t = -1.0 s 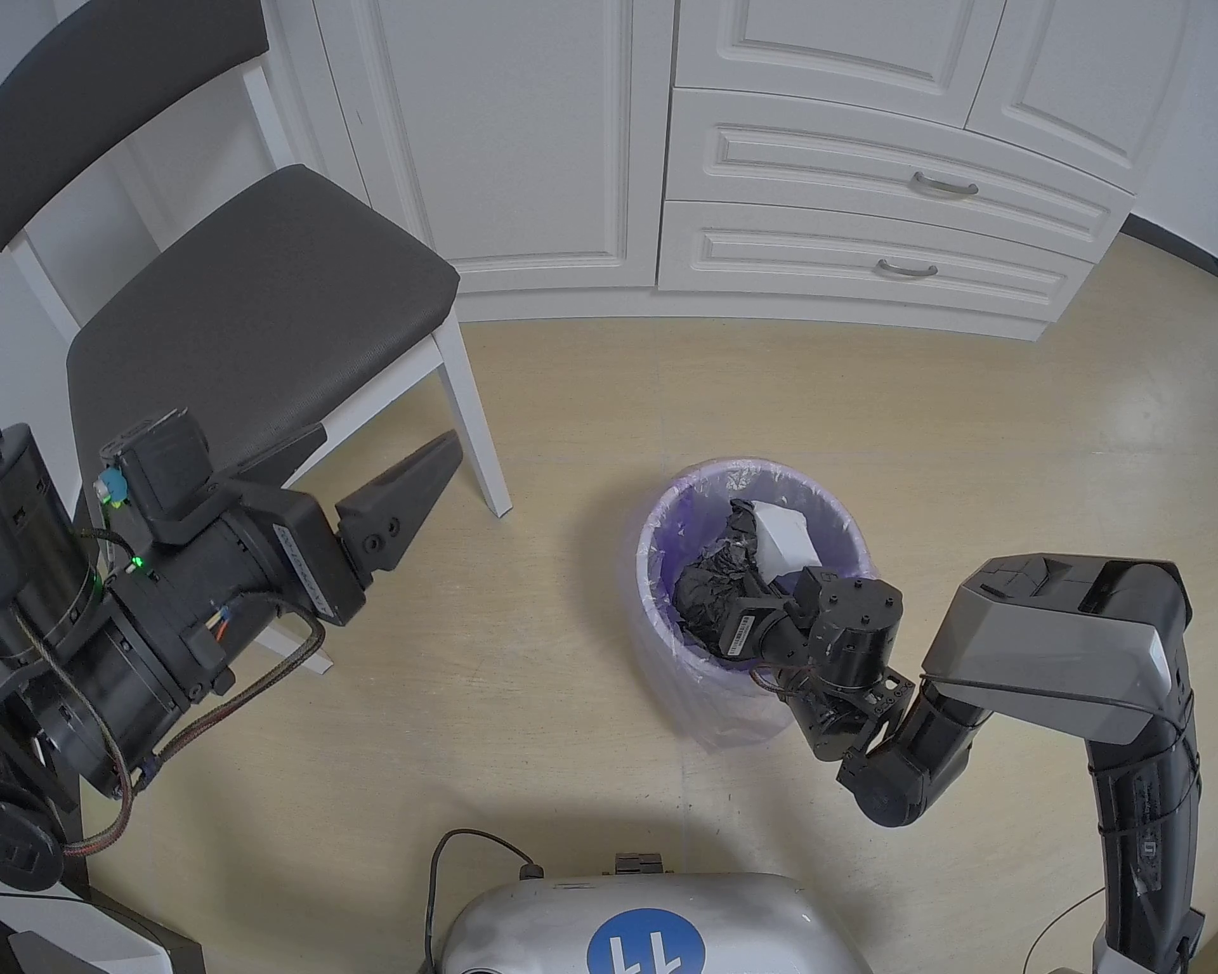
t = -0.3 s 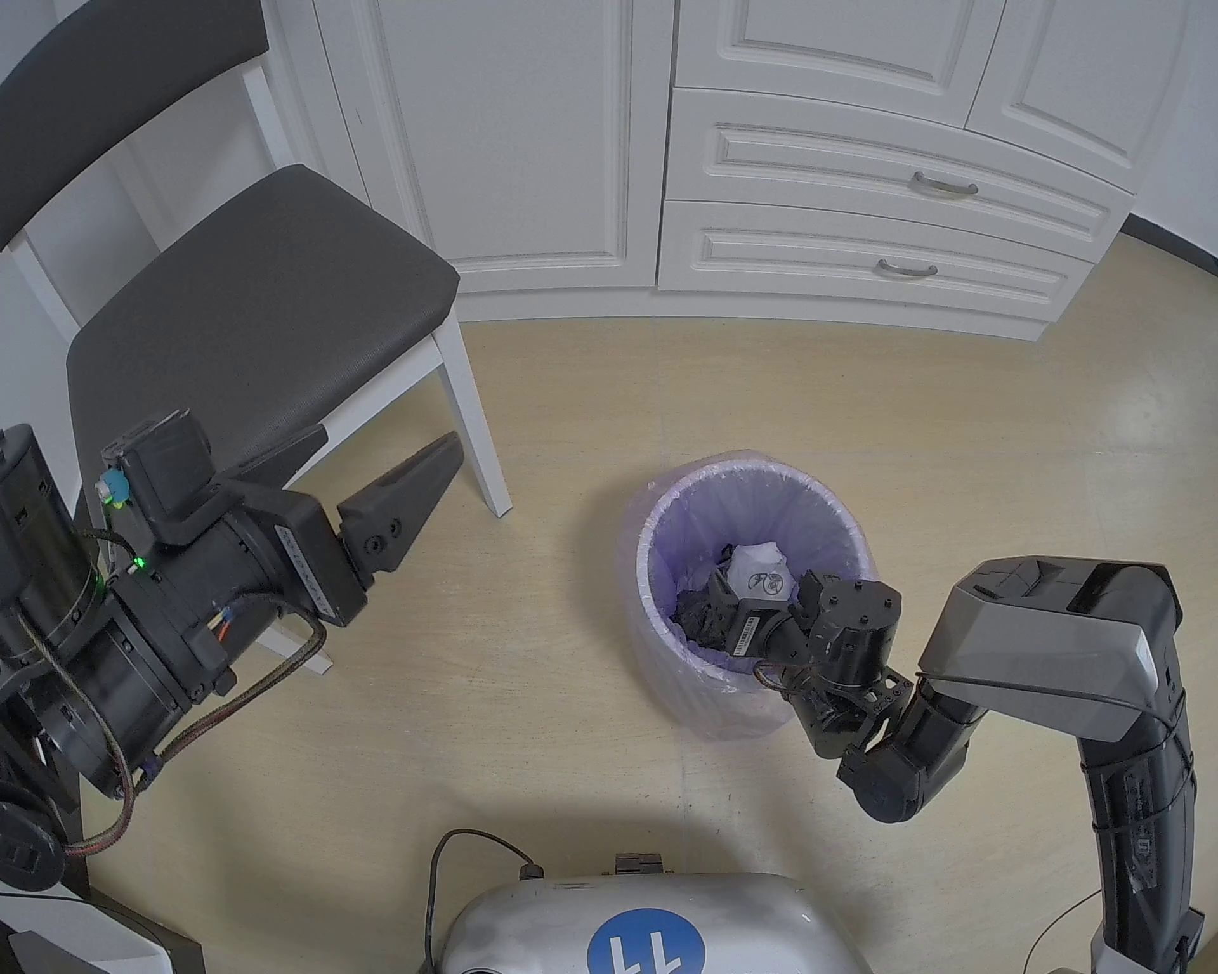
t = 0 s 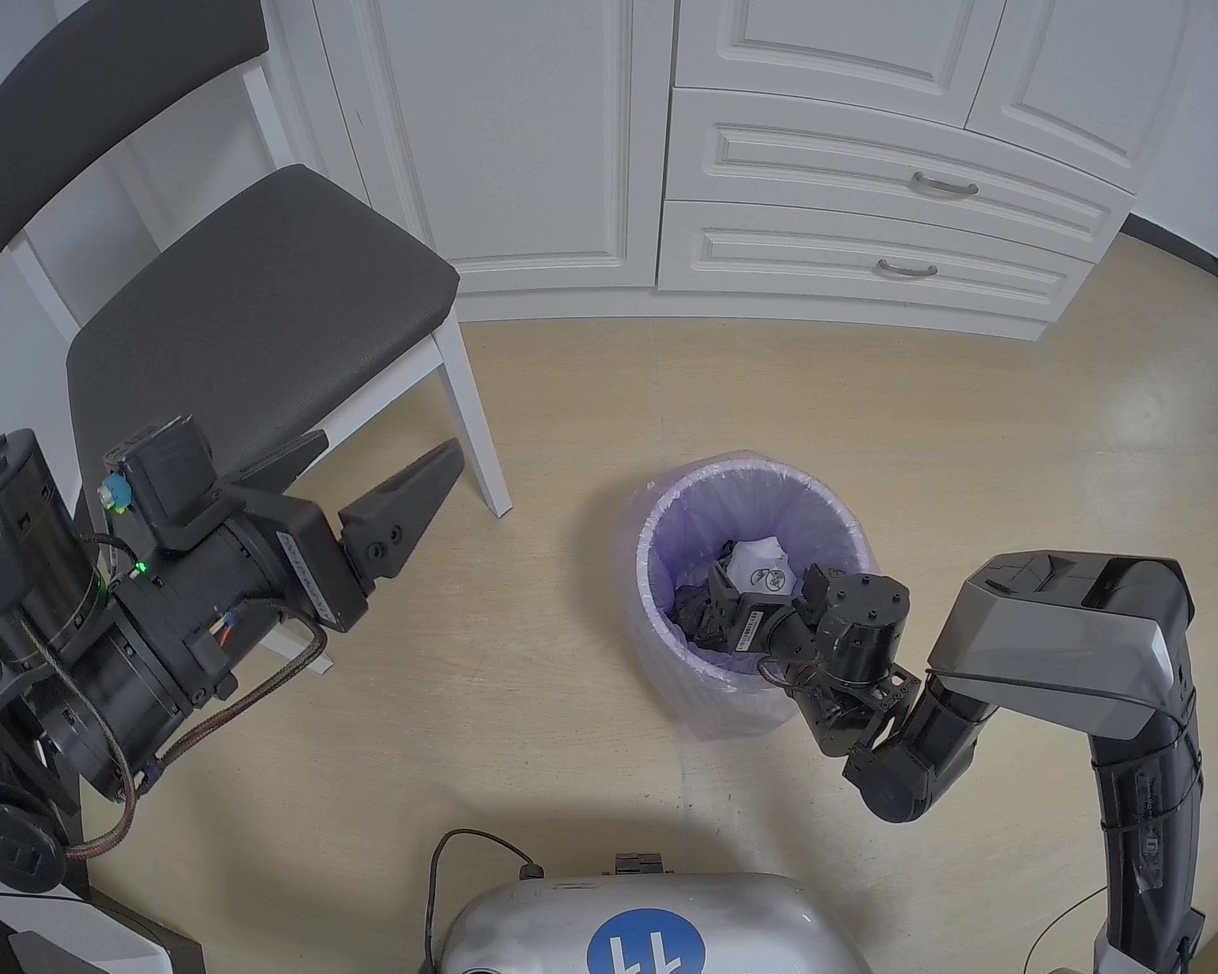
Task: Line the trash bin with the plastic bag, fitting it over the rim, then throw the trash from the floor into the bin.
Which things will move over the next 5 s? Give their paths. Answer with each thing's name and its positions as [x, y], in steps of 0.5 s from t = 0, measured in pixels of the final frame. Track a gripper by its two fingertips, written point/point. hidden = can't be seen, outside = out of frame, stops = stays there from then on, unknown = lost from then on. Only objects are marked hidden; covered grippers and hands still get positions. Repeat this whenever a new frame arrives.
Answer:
robot's left gripper: [328, 447]/[456, 458] [322, 445]/[450, 459] [259, 443]/[391, 462] [248, 440]/[378, 461] [238, 404]/[367, 422] [236, 408]/[363, 427] [100, 331]/[224, 324] [13, 337]/[122, 310] outside/[62, 341] outside outside
robot's right gripper: [717, 569]/[805, 574] [740, 561]/[834, 559] [829, 551]/[923, 532] [895, 523]/[988, 501] [908, 499]/[1000, 487] [936, 411]/[1033, 412] [1050, 318]/[1140, 339] [1168, 278]/outside outside outside outside

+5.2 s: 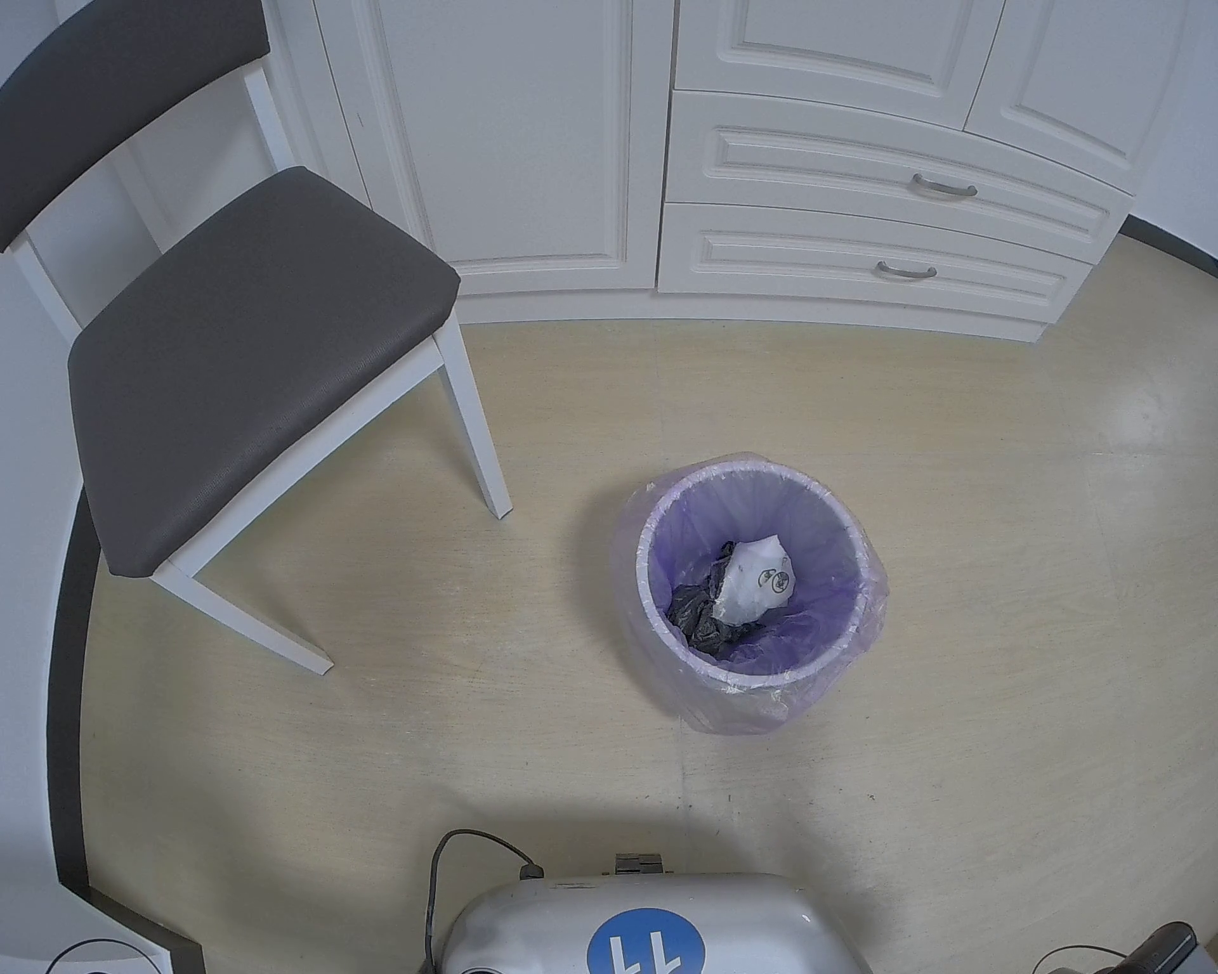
robot's left gripper: outside outside outside outside outside outside/[28, 774] [23, 798]/[113, 840] [53, 820]/[142, 865] stops
robot's right gripper: outside outside outside outside outside outside outside [1185, 777]/outside [1157, 804]/outside [1149, 812]/[1217, 768] [1136, 826]/[1200, 784]

